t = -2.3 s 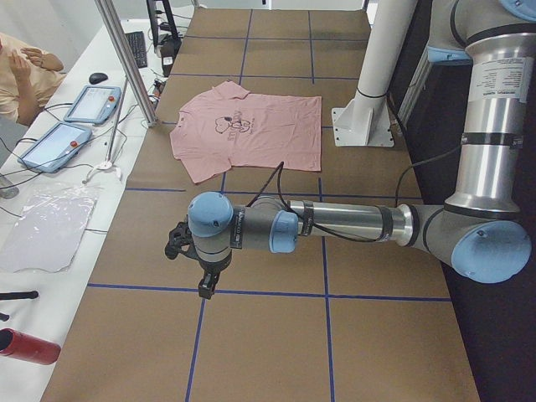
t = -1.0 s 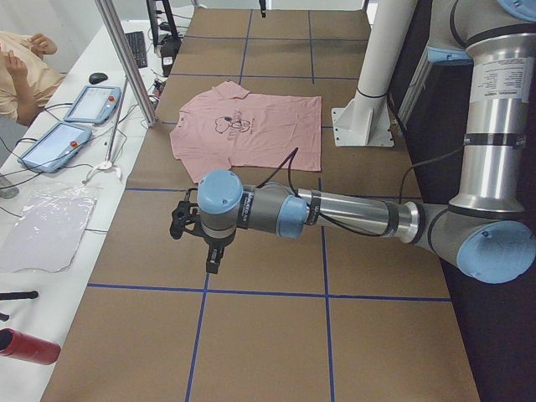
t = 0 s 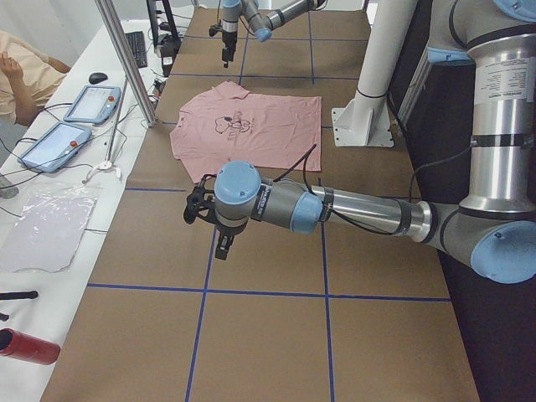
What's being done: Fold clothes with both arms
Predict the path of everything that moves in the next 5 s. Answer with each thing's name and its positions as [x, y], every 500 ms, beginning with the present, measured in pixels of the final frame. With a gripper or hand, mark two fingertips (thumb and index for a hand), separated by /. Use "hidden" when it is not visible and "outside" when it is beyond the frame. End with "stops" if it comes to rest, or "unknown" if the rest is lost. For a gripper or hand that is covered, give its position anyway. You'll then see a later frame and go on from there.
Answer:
robot's left gripper: [223, 252]/[233, 222] [221, 251]/[232, 222] [221, 251]/[231, 222] [221, 251]/[231, 221] [221, 250]/[231, 221] [221, 251]/[231, 221] [221, 250]/[231, 221] [211, 228]/[222, 201] [196, 190]/[204, 168] [191, 182]/[196, 165] [193, 185]/[197, 173]
robot's right gripper: [226, 69]/[231, 63] [223, 81]/[229, 75] [225, 84]/[230, 78] [227, 83]/[229, 81] [227, 82]/[227, 82] [223, 89]/[223, 89] [215, 99]/[215, 99] [210, 101]/[213, 98] [213, 87]/[220, 82] [224, 76]/[231, 72] [226, 72]/[233, 69]

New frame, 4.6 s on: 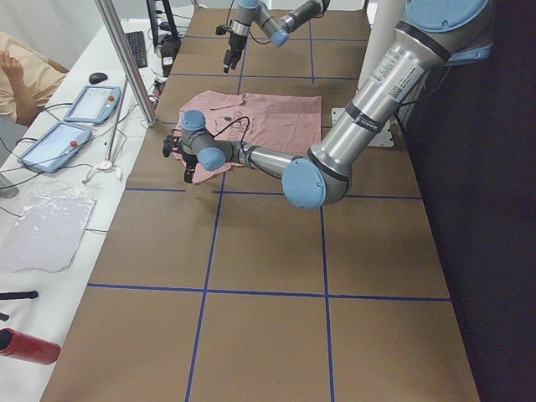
robot's left gripper: [190, 183]/[195, 166] [195, 186]/[198, 174] [197, 180]/[197, 178] [201, 153]/[201, 153] [204, 146]/[204, 146] [201, 143]/[202, 139] [219, 140]/[221, 128] [226, 145]/[227, 132] [227, 149]/[229, 135] stops
robot's right gripper: [225, 74]/[232, 70] [226, 72]/[233, 69] [226, 72]/[233, 69] [226, 73]/[233, 70] [227, 76]/[233, 72] [227, 77]/[234, 73] [255, 83]/[263, 81] [298, 98]/[307, 94] [312, 100]/[319, 94] [316, 100]/[322, 95] [318, 98]/[319, 98]

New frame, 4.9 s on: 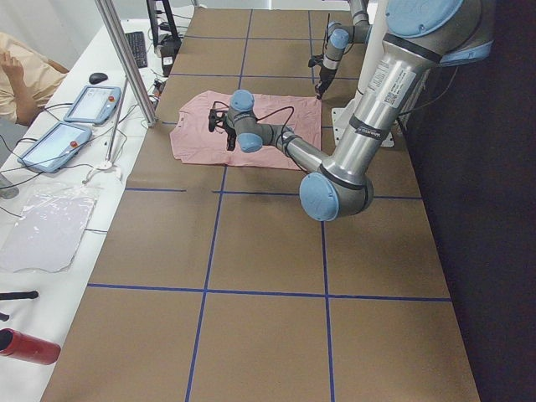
pink T-shirt: [247, 130] [247, 130] [247, 130] [247, 130] [247, 130] [247, 130] [248, 129] [250, 128] [253, 127] [245, 126] [236, 126]
hand on the left: [16, 59]/[8, 52] [15, 59]/[8, 51] [15, 59]/[7, 51] [14, 59]/[7, 51] [13, 59]/[6, 51] [8, 59]/[2, 52] stops
robot's left gripper: [229, 148]/[230, 135] [260, 142]/[259, 129] [302, 152]/[298, 140] [320, 169]/[314, 158] [321, 172]/[316, 162] [320, 170]/[318, 167] [320, 166]/[320, 166] [334, 148]/[334, 148] [322, 135]/[322, 135] [268, 142]/[268, 142] [230, 140]/[230, 140]
robot's right gripper: [318, 99]/[319, 98] [320, 94]/[320, 94] [320, 92]/[320, 92] [321, 92]/[321, 92] [321, 92]/[321, 92] [321, 92]/[321, 92] [321, 92]/[321, 91] [326, 80]/[326, 80] [313, 76]/[313, 76] [267, 80]/[268, 79] [235, 68]/[235, 68]

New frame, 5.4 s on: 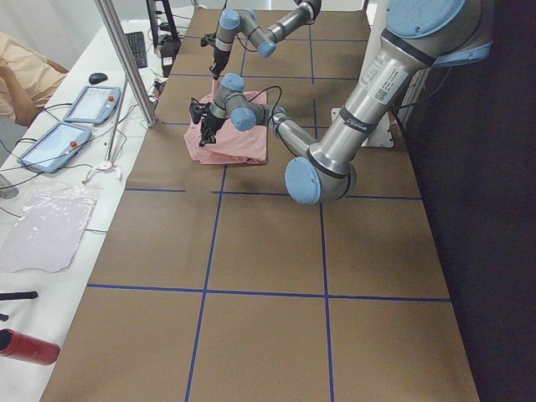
pink T-shirt: [228, 126] [226, 127] [225, 128] [225, 129] [225, 129] [225, 129] [225, 129] [235, 125] [245, 120] [281, 111] [293, 109]
robot's left gripper: [202, 146]/[202, 145] [194, 157]/[194, 157] [194, 155]/[194, 153] [196, 148]/[196, 144] [196, 150]/[195, 144] [197, 150]/[196, 145] [197, 151]/[196, 146] [197, 152]/[196, 146] [197, 151]/[196, 146] [198, 145]/[197, 139] [220, 133]/[218, 126]
robot's right gripper: [216, 79]/[217, 79] [211, 86]/[211, 86] [210, 86]/[210, 86] [211, 85]/[218, 81] [244, 89]/[253, 84] [260, 95]/[266, 92] [262, 94]/[267, 92] [264, 93]/[264, 93] [279, 89]/[279, 89] [334, 86]/[334, 86] [346, 84]/[348, 80]

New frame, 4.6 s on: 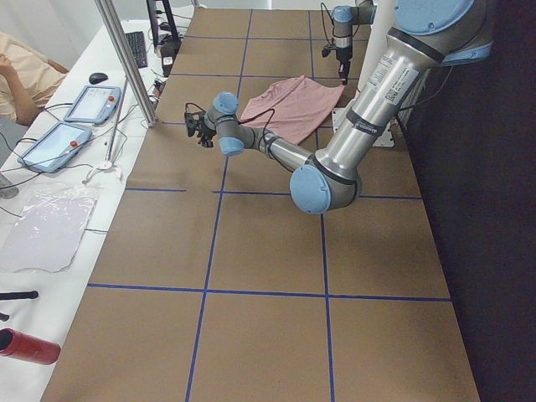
pink T-shirt: [292, 109] [293, 109] [293, 110] [293, 111] [293, 110] [293, 110] [288, 112] [272, 120] [257, 128] [249, 132] [249, 133]
hand on the left: [8, 60]/[1, 54] [8, 60]/[1, 54] [8, 59]/[1, 53] [8, 59]/[1, 53] [8, 59]/[1, 53] [8, 58]/[1, 52] [8, 58]/[1, 52] outside outside outside [3, 42]/[0, 30]
robot's left gripper: [201, 143]/[199, 137] [234, 130]/[232, 123] [284, 137]/[279, 129] [299, 151]/[294, 144] [296, 153]/[291, 145] [293, 152]/[288, 146] [288, 147]/[288, 147] [252, 147]/[252, 147] [202, 147]/[202, 147] [195, 142]/[194, 138] [198, 142]/[197, 137]
robot's right gripper: [344, 84]/[345, 84] [337, 83]/[341, 78] [288, 77]/[296, 73] [274, 76]/[281, 73] [272, 77]/[280, 74] [272, 77]/[279, 74] [272, 79]/[280, 75] [272, 79]/[280, 75] [273, 80]/[280, 76] [285, 96]/[292, 92] [295, 115]/[301, 112]

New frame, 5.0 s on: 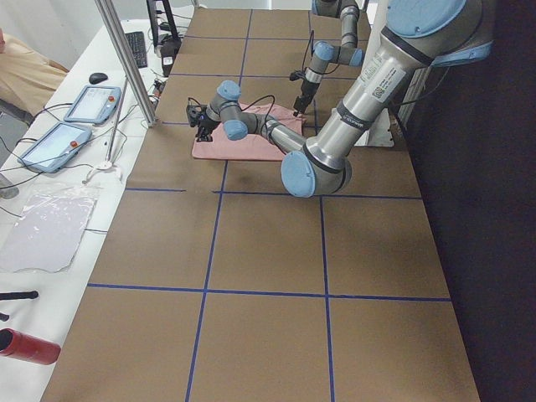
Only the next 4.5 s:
robot's left gripper: [198, 142]/[198, 138] [199, 142]/[198, 138] [199, 141]/[198, 137] [199, 141]/[198, 137] [200, 141]/[198, 137] [200, 141]/[198, 137] [200, 142]/[198, 138] [204, 142]/[203, 137] [255, 140]/[252, 135] [288, 155]/[282, 146]

